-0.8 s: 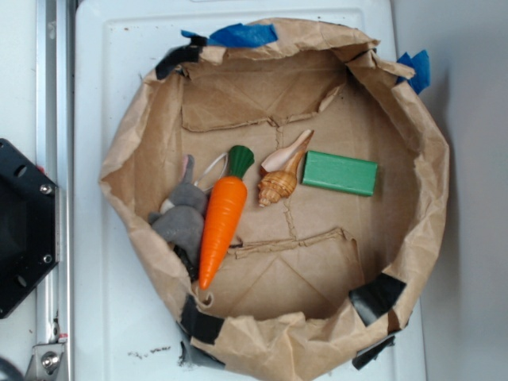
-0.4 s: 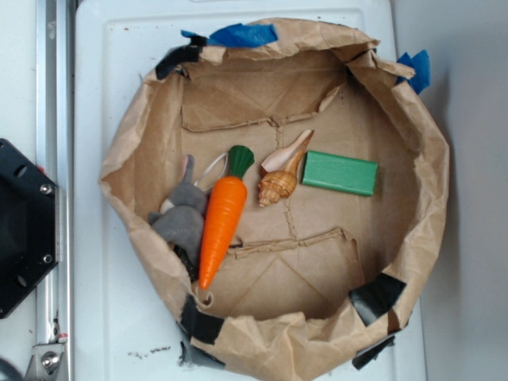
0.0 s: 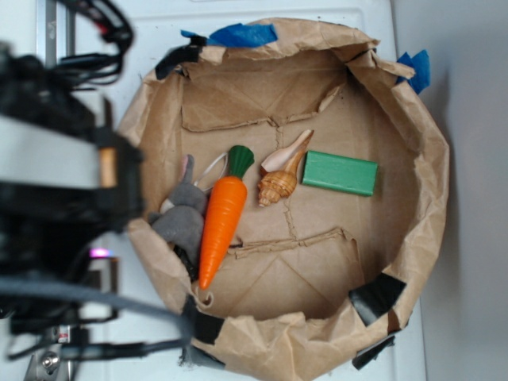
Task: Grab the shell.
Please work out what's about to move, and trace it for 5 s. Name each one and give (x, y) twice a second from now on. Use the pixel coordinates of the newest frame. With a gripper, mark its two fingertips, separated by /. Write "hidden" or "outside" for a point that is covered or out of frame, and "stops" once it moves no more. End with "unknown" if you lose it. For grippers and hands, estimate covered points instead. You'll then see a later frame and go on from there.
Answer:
orange toy carrot: (225, 213) hidden hidden (225, 213) (225, 213) (225, 213) (225, 213) (225, 213) (241, 218) (248, 221) (254, 220)
robot's right gripper: (114, 148)/(115, 267) (214, 146)/(219, 251) (232, 154)/(238, 243) (246, 146)/(247, 230) (246, 146)/(248, 230) (270, 150)/(283, 225) (271, 146)/(288, 216) (262, 141)/(285, 209) (264, 151)/(288, 214) (265, 157)/(286, 211) (261, 155)/(273, 216)

